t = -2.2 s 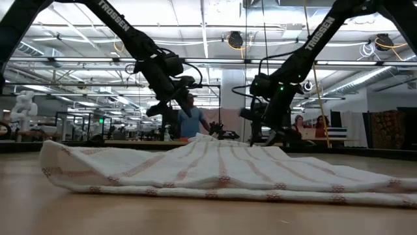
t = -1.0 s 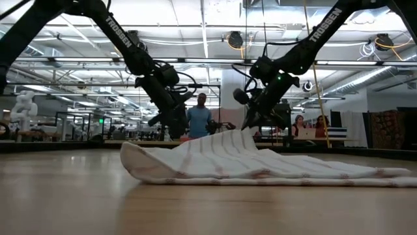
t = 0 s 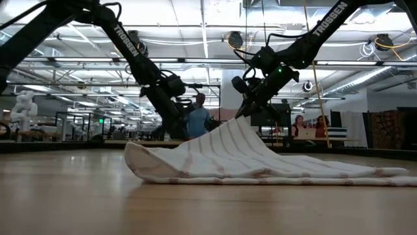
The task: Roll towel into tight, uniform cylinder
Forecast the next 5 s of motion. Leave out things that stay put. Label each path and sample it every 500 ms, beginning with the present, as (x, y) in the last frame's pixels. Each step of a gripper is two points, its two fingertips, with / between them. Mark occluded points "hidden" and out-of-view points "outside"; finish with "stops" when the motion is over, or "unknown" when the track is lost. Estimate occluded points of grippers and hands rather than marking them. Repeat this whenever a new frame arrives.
white towel with red stripes: (238, 160) (238, 160) (237, 160) (232, 155) (229, 155) (228, 156) (228, 157) (228, 157) (228, 157) (228, 157) (225, 157)
robot's left gripper: (188, 140)/(188, 140) (176, 150)/(184, 146) (179, 150)/(188, 145) (189, 130)/(189, 130) (183, 126)/(183, 126) (182, 128)/(188, 124) (152, 131)/(158, 125) (142, 102)/(148, 91) (137, 98)/(156, 75) (136, 131)/(164, 108) (140, 150)/(170, 126)
robot's right gripper: (236, 117)/(236, 117) (236, 118)/(236, 118) (237, 120)/(238, 120) (234, 115)/(234, 115) (238, 117)/(238, 117) (246, 121)/(254, 126) (272, 109)/(282, 115) (305, 107)/(320, 118) (340, 135)/(362, 151) (329, 158)/(353, 176) (330, 180)/(336, 184)

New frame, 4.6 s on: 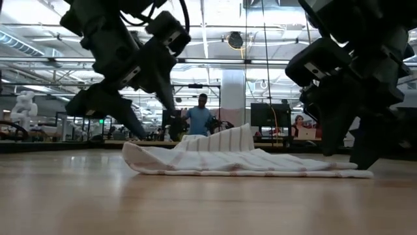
white towel with red stripes: (228, 157) (224, 157) (222, 157) (218, 157) (216, 158) (216, 146) (215, 131) (215, 111) (214, 92) (214, 73) (225, 73)
robot's left gripper: (143, 135)/(171, 111) (131, 151)/(162, 126) (104, 131)/(135, 109) (107, 145)/(140, 121) (96, 154)/(132, 129) (101, 170)/(107, 166) (147, 60)/(148, 59) (190, 28)/(190, 27) outside outside outside
robot's right gripper: (328, 166)/(353, 184) (330, 182)/(331, 183) (330, 183)/(330, 183) (323, 173)/(323, 173) (325, 168)/(325, 168) (324, 166)/(324, 166) (300, 112)/(300, 112) (257, 75)/(257, 75) (255, 19)/(255, 19) (258, 26)/(258, 26) outside

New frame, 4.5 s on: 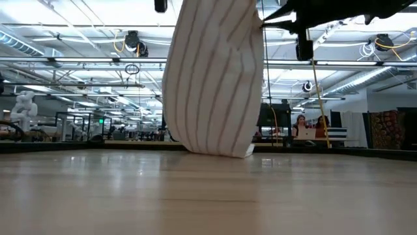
white towel with red stripes: (214, 73) (225, 73) (236, 73) (247, 74) (242, 76) (232, 78) (181, 99) (104, 133) (101, 166) (111, 180) (117, 186)
robot's left gripper: outside outside outside outside outside outside outside outside outside (69, 44)/outside (155, 70)/(169, 50)
robot's right gripper: (258, 26)/(258, 26) outside outside outside outside outside outside outside/(315, 11) (261, 10)/(280, 36) (259, 24)/(276, 47) (238, 68)/(253, 79)

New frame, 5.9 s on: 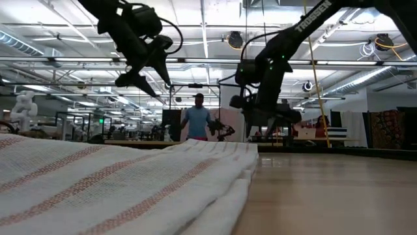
white towel with red stripes: (117, 186) (117, 186) (118, 186) (118, 186) (129, 178) (147, 166) (165, 153) (162, 152) (155, 154) (149, 156) (149, 156)
robot's left gripper: (155, 96)/(168, 83) (163, 117)/(177, 107) (165, 134)/(177, 127) (172, 143)/(183, 136) (175, 152)/(180, 149) (192, 129)/(193, 128) (201, 106)/(201, 106) (191, 111)/(191, 111) (189, 113)/(191, 113) (181, 125)/(184, 123) (150, 137)/(151, 135)
robot's right gripper: (247, 138)/(262, 142) (246, 150)/(261, 154) (249, 152)/(253, 153) (248, 152)/(248, 152) (247, 152)/(248, 152) (241, 142)/(241, 142) (239, 120)/(239, 121) (239, 124)/(239, 124) (236, 125)/(239, 126) (231, 123)/(237, 127) (237, 129)/(244, 132)

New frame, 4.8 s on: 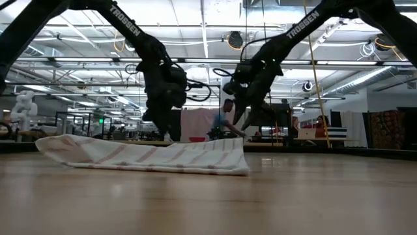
white towel with red stripes: (149, 156) (149, 156) (149, 156) (149, 156) (149, 157) (173, 158) stops
robot's left gripper: (162, 132)/(164, 130) (122, 150)/(122, 149) (156, 112)/(157, 112) (150, 134)/(151, 134) (135, 154)/(136, 153) (156, 143)/(157, 142) (168, 110)/(169, 109) (136, 98)/(137, 96) (147, 70)/(149, 67) (91, 83)/(98, 74) (89, 88)/(94, 80)
robot's right gripper: (234, 124)/(241, 129) (230, 131)/(236, 133) (237, 130)/(238, 130) (240, 121)/(240, 121) (238, 141)/(238, 141) (241, 128)/(241, 128) (256, 89)/(256, 89) (285, 71)/(285, 71) (308, 100)/(308, 100) (302, 102)/(302, 102) (282, 95)/(286, 98)

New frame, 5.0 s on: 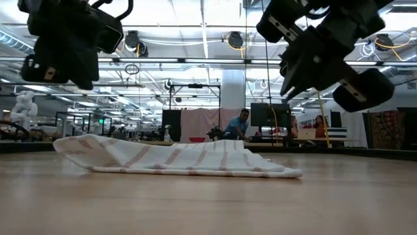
robot's left gripper: (89, 88)/(94, 80) (84, 87)/(86, 78) (72, 80)/(74, 71) (64, 77)/(65, 67) (68, 81)/(69, 72) (71, 81)/(72, 73) (71, 84)/(72, 76) (71, 85)/(72, 77) (72, 87)/(74, 79) (70, 106)/(72, 100) (67, 137)/(69, 133)
robot's right gripper: (282, 95)/(286, 98) (296, 84)/(313, 98) (266, 104)/(283, 119) (260, 133)/(278, 149) (265, 145)/(284, 160) (266, 147)/(285, 162) (265, 161)/(285, 177) (257, 138)/(278, 154) (269, 154)/(290, 168) (268, 151)/(288, 164) (261, 153)/(282, 167)

